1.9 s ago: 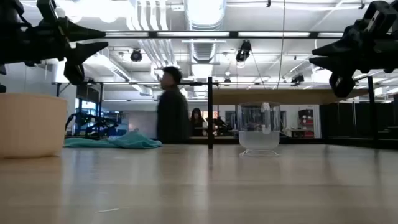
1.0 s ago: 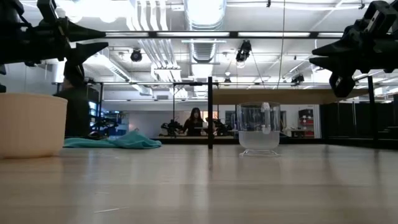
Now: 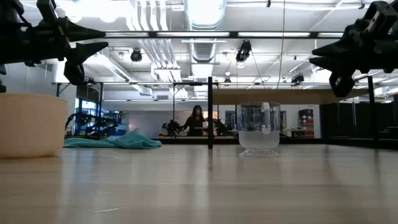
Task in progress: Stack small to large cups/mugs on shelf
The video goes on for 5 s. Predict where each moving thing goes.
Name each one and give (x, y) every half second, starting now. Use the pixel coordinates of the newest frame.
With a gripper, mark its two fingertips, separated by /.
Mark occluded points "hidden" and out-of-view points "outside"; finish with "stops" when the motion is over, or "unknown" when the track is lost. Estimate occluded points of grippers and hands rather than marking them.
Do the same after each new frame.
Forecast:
robot's left gripper: (110, 50)/(108, 42) (110, 50)/(108, 43) (110, 51)/(109, 43) (111, 51)/(110, 44) (131, 31)/(130, 23) (159, 26)/(158, 20) (169, 23)/(168, 17) (161, 7)/(159, 0) (160, 8)/(158, 1) (160, 6)/outside outside
robot's right gripper: (312, 55)/(310, 61) (312, 56)/(309, 60) (312, 55)/(310, 61) (310, 53)/(308, 60) (301, 32)/(299, 39) (283, 15)/(282, 21) (265, 25)/(266, 31) (253, 51)/(255, 55) (272, 75)/(275, 79) (262, 78)/(267, 84) (265, 82)/(269, 86)

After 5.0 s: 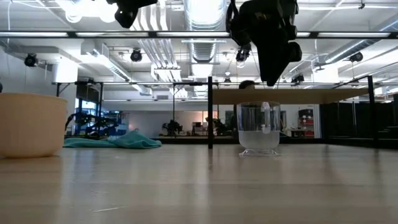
robot's left gripper: outside (157, 1)/outside (169, 5)/outside outside outside outside outside outside stops
robot's right gripper: (265, 82)/(269, 86) (275, 79)/(280, 84) (280, 65)/(285, 71) (307, 20)/(311, 33) outside outside outside outside outside outside outside

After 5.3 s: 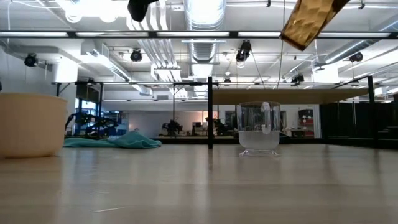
gold foil-wrapped cup: (311, 19) (308, 31) (309, 41) (310, 46) (310, 47) (309, 47) (309, 48) (306, 52) (304, 55) (302, 58) (300, 58)
robot's left gripper: outside (174, 2)/outside (174, 6)/(176, 2) (215, 14)/(217, 12) (256, 20)/(257, 18) (274, 33)/(275, 31) (276, 36)/(277, 34) (283, 44)/(284, 42) (283, 56)/(284, 53) (282, 58)/(284, 56) (281, 68)/(283, 66)
robot's right gripper: (332, 11)/(332, 11) (327, 26)/(327, 26) (331, 31)/(331, 31) (332, 34)/(332, 34) (330, 36)/(331, 36) (331, 36)/(331, 36) (331, 36)/(331, 36) (326, 40)/(326, 40) (325, 41)/(325, 41) (321, 44)/(321, 44) (316, 44)/(316, 44)

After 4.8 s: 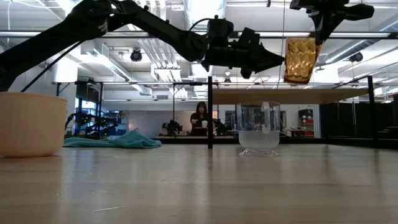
robot's left gripper: (282, 62)/(284, 59) (281, 69)/(283, 66) (279, 71)/(281, 69) (279, 71)/(281, 68) (279, 72)/(281, 69) (280, 72)/(282, 69) (276, 72)/(278, 69) (270, 71)/(272, 69) (265, 73)/(267, 71) (264, 72)/(266, 69) (258, 54)/(259, 51)
robot's right gripper: (318, 46)/(318, 46) (316, 43)/(316, 43) (320, 45)/(320, 45) (317, 49)/(318, 49) (309, 51)/(309, 51) (305, 53)/(306, 53) (303, 56)/(305, 57) (306, 56)/(308, 56) (304, 53)/(306, 53) (295, 26)/(296, 26) (298, 6)/(299, 7)

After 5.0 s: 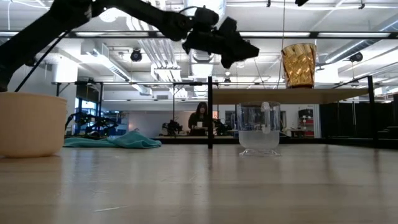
robot's left gripper: (258, 54)/(259, 51) (263, 48)/(263, 45) (272, 50)/(272, 46) (277, 45)/(278, 43) (281, 49)/(283, 46) (282, 50)/(284, 47) (280, 63)/(282, 61) (274, 56)/(275, 53) (257, 50)/(259, 48) (255, 52)/(257, 50) (252, 54)/(254, 52)
robot's right gripper: (298, 6)/(299, 7) (299, 7)/(301, 9) outside outside outside outside outside outside (284, 27)/(285, 28) (289, 44)/(291, 45) (290, 51)/(292, 51)

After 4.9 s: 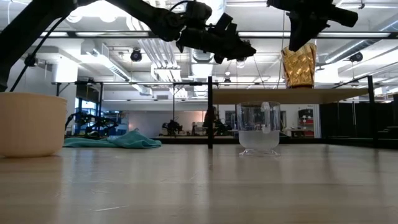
gold foil-wrapped cup: (299, 65) (299, 65) (299, 65) (299, 66) (301, 66) (302, 67) (302, 67) (302, 67) (305, 67) (310, 68) (311, 68)
robot's left gripper: (253, 53)/(255, 51) (250, 52)/(252, 51) (250, 54)/(252, 52) (249, 54)/(251, 52) (249, 54)/(251, 53) (249, 55)/(251, 53) (249, 55)/(251, 53) (249, 55)/(251, 53) (246, 57)/(248, 56) (243, 60)/(245, 59) (243, 61)/(245, 60)
robot's right gripper: (291, 51)/(293, 51) (290, 53)/(292, 54) (291, 56)/(293, 56) (294, 57)/(296, 57) (300, 58)/(302, 58) (307, 57)/(308, 57) (281, 57)/(283, 57) (283, 60)/(285, 60) (292, 68)/(293, 68) (304, 69)/(306, 68) (302, 69)/(304, 68)

